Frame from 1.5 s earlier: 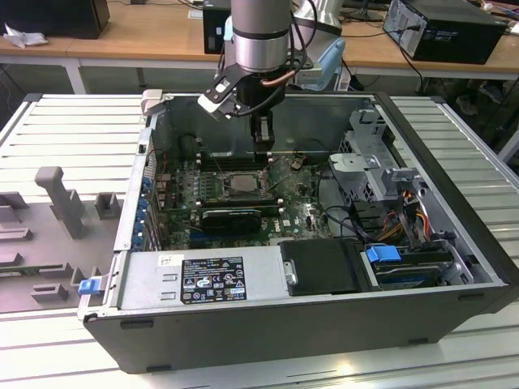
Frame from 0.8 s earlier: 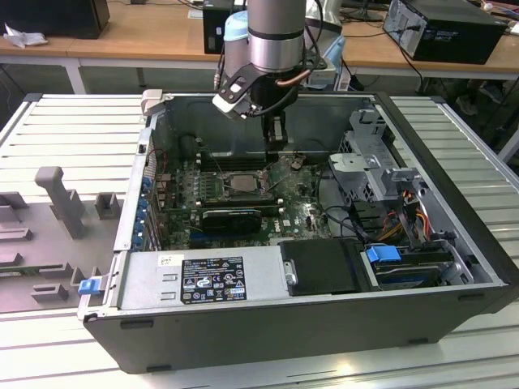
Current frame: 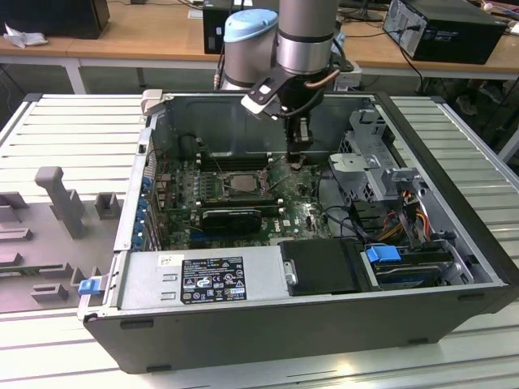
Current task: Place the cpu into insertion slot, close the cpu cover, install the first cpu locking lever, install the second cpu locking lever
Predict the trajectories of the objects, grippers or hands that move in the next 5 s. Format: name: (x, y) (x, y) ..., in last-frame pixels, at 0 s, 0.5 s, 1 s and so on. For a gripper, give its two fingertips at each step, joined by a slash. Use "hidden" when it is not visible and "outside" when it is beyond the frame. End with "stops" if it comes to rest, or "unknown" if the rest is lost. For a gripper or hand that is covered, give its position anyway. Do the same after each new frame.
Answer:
metal cpu cover: (276, 172) (276, 172) (276, 172) (270, 170) (268, 169) (267, 169) (266, 169) (266, 168) (264, 168) (261, 168) (247, 177)
gripper: (294, 162)/(293, 162) (298, 164)/(298, 164) (294, 165)/(294, 165) (290, 165)/(290, 165) (288, 165)/(288, 165) (288, 165)/(288, 165) (287, 165)/(287, 165) (285, 165)/(285, 165) (282, 165)/(282, 165) (274, 166)/(273, 165) (267, 168)/(267, 168)

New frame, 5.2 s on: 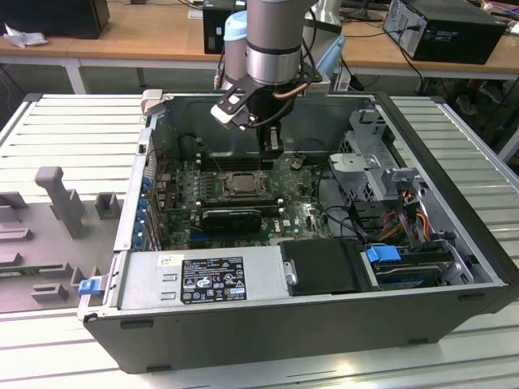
gripper: (265, 170)/(265, 170) (251, 174)/(251, 174) (243, 174)/(243, 174) (241, 174)/(241, 174) (241, 172)/(241, 172) (242, 170)/(242, 170) (242, 167)/(242, 167) (242, 164)/(242, 164) (242, 162)/(242, 162) (242, 157)/(242, 157) (243, 151)/(243, 151)

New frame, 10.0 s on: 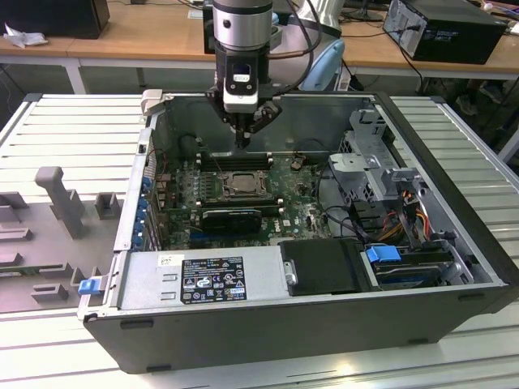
gripper: (243, 147)/(243, 147) (243, 147)/(242, 147) (243, 147)/(242, 146) (242, 146)/(242, 146) (242, 146)/(242, 146) (242, 146)/(241, 146) (242, 146)/(241, 146) (241, 146)/(241, 146) (240, 146)/(239, 146) (230, 146)/(230, 146) (222, 147)/(222, 147)

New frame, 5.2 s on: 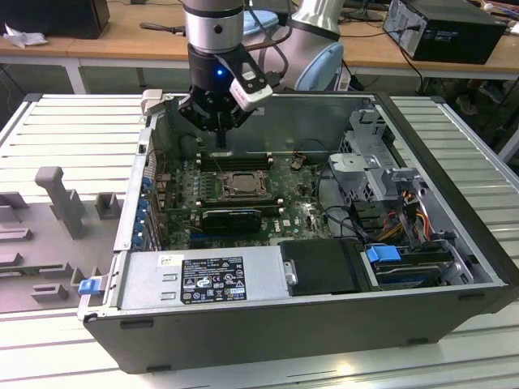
metal cpu locking lever: (214, 160) (214, 160) (214, 160) (214, 160) (214, 160) (215, 159) (218, 158) (222, 159) (227, 161) (232, 162) (237, 164)
gripper: (220, 147)/(220, 147) (212, 152)/(211, 152) (204, 156)/(204, 156) (202, 159)/(201, 159) (202, 157)/(201, 157) (206, 153)/(205, 153) (211, 153)/(210, 153) (213, 153)/(213, 153) (215, 154)/(215, 154) (217, 154)/(217, 154) (226, 155)/(226, 155)

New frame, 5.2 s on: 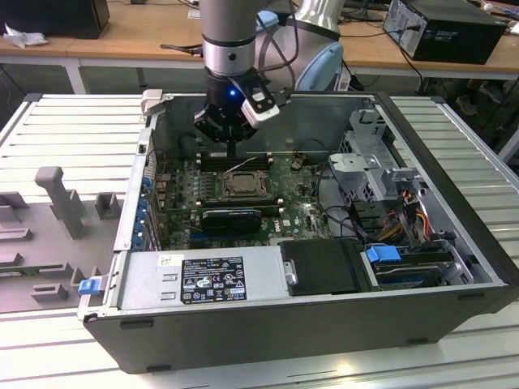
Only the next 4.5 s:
gripper: (231, 156)/(230, 156) (236, 159)/(236, 159) (239, 162)/(239, 162) (242, 162)/(242, 162) (247, 163)/(246, 163) (249, 165)/(249, 165) (250, 167)/(250, 167) stops

